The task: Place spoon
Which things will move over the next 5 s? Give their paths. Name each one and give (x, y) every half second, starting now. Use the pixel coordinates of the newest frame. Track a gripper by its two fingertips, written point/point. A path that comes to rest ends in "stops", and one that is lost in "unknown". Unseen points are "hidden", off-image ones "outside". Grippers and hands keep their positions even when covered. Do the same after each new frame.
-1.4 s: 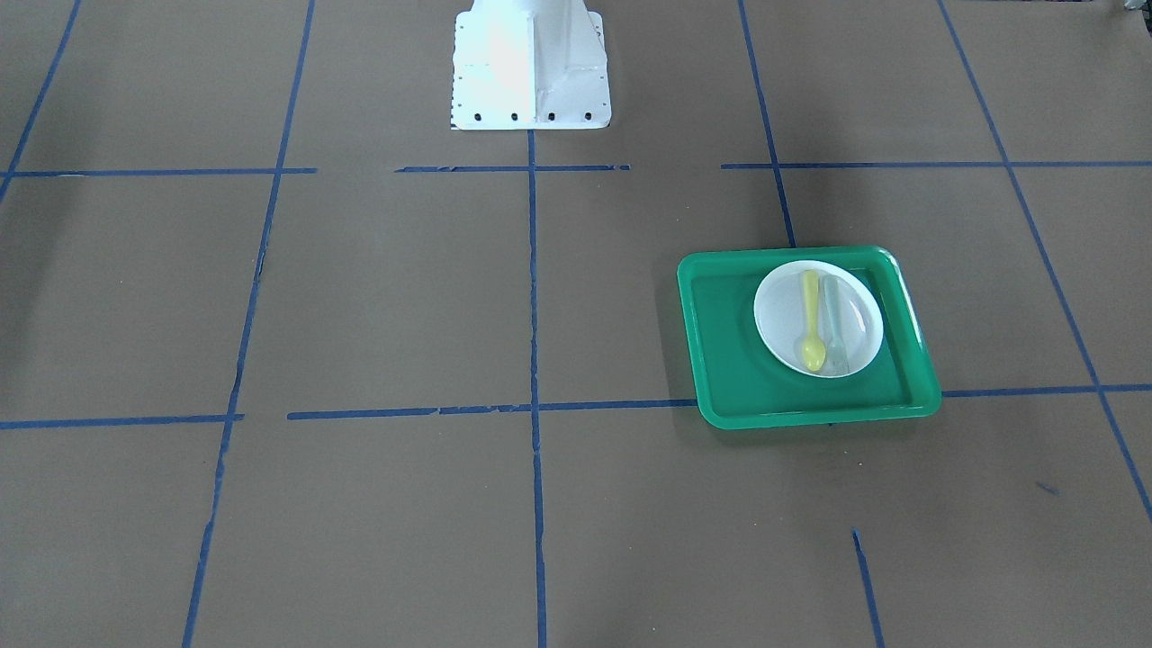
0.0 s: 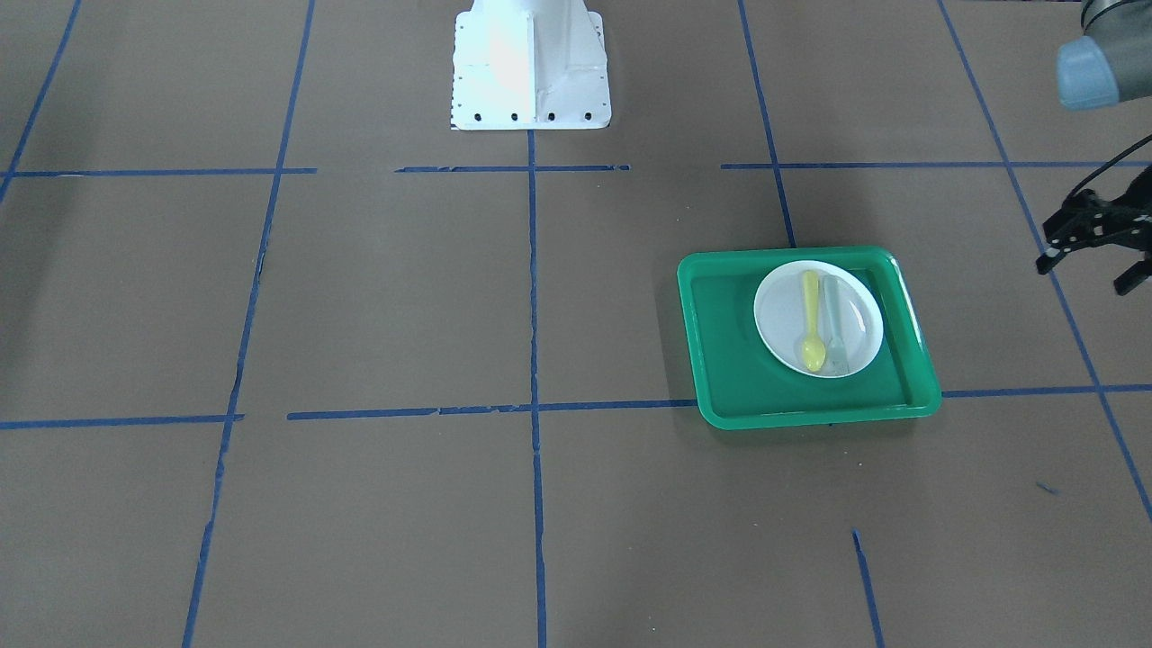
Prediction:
robot's left gripper: (1113, 297)/(1037, 277) (936, 332)/(867, 314) (856, 337)/(802, 325) (836, 336)/(797, 328) (831, 335)/(793, 327) (832, 336)/(794, 328) (828, 334)/(795, 328) (828, 335)/(797, 328) (826, 334)/(802, 330) (812, 327)/(802, 325) (814, 320)/(803, 319)

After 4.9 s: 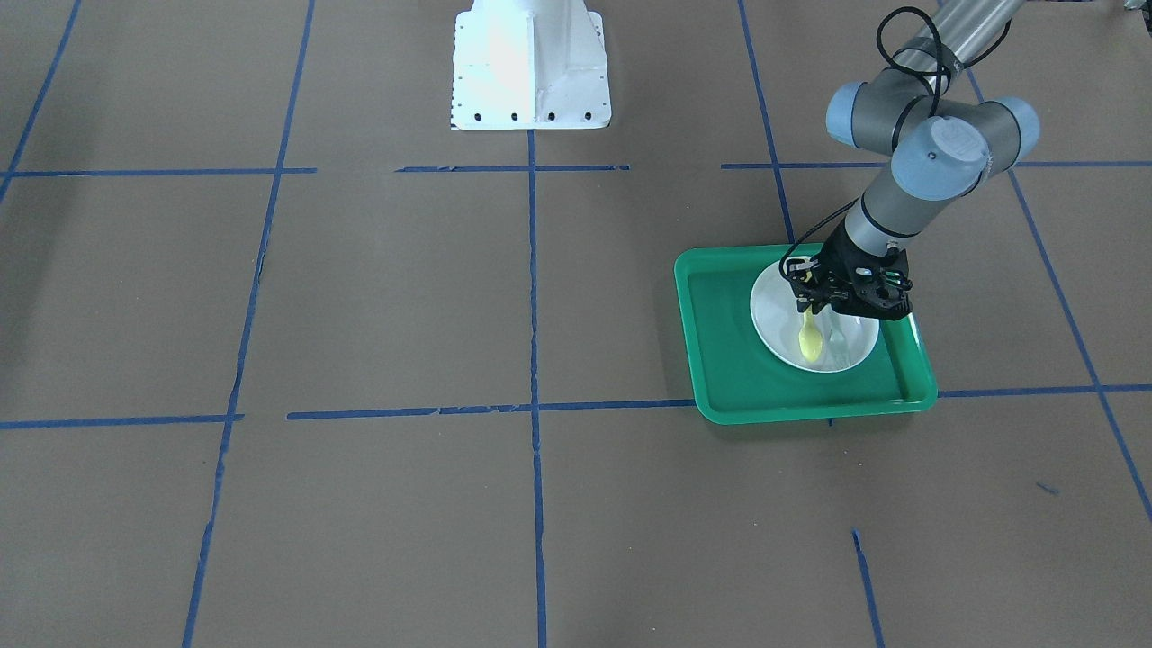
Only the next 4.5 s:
yellow plastic spoon: (808, 317) (813, 323) (748, 330) (724, 330) stops
robot's left gripper: (812, 321)/(802, 319) (802, 330)/(791, 330) (740, 336)/(730, 337) (721, 332)/(709, 333) (763, 328)/(705, 334) (886, 305)/(814, 307) (1132, 275)/(1048, 265) outside outside outside

